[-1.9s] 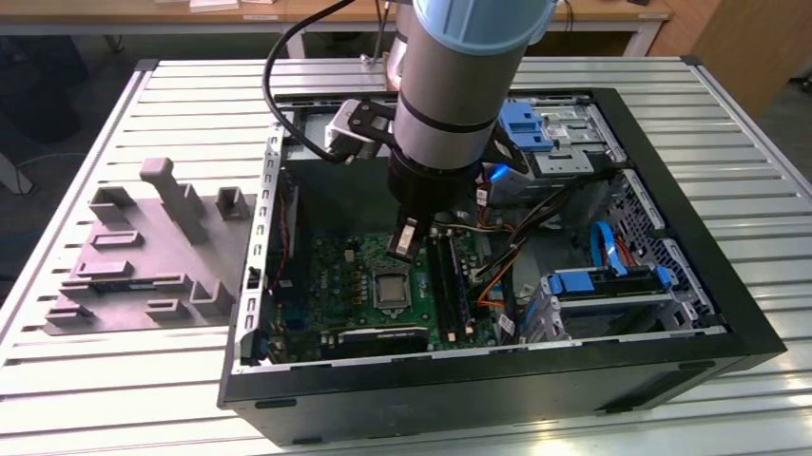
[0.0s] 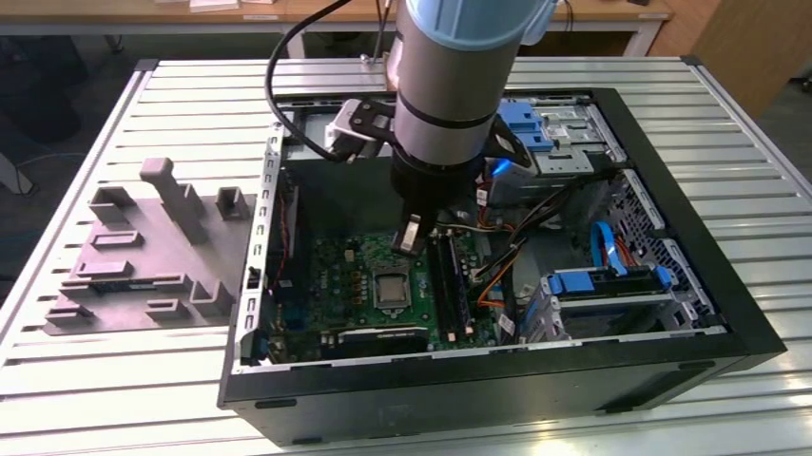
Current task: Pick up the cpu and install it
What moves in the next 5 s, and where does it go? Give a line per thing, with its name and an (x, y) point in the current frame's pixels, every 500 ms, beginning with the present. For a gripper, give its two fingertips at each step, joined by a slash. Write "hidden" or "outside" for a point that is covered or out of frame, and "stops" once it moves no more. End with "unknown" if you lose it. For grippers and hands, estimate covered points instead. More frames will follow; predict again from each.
gripper: (420, 252)/(420, 252) (423, 248)/(423, 248) (426, 242)/(426, 242) (427, 238)/(427, 238) (431, 237)/(431, 237) (433, 236)/(432, 236) (432, 234)/(432, 234) stops

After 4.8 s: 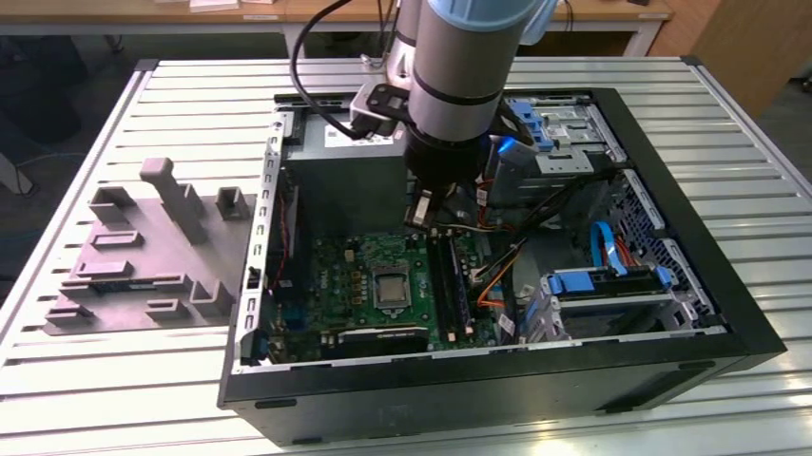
gripper: (428, 231)/(428, 231) (427, 233)/(427, 234) (427, 240)/(427, 240) (426, 243)/(426, 243) (426, 247)/(426, 247) (426, 247)/(426, 247) (426, 247)/(426, 247) (426, 247)/(426, 248) (426, 248)/(426, 249) (423, 252)/(423, 253) (422, 258)/(422, 258)

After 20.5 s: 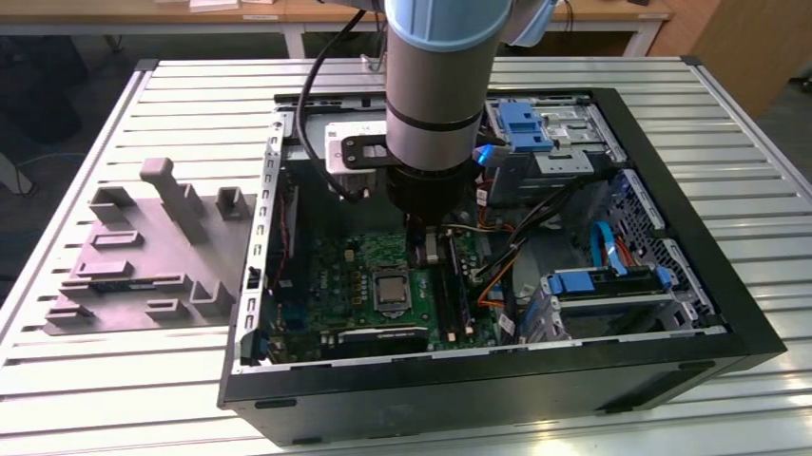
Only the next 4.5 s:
gripper: (422, 268)/(422, 269) (422, 268)/(422, 269) (422, 271)/(422, 271) (422, 276)/(422, 276) (422, 278)/(422, 279) (422, 282)/(423, 282) (423, 287)/(423, 288) (423, 291)/(423, 292) stops

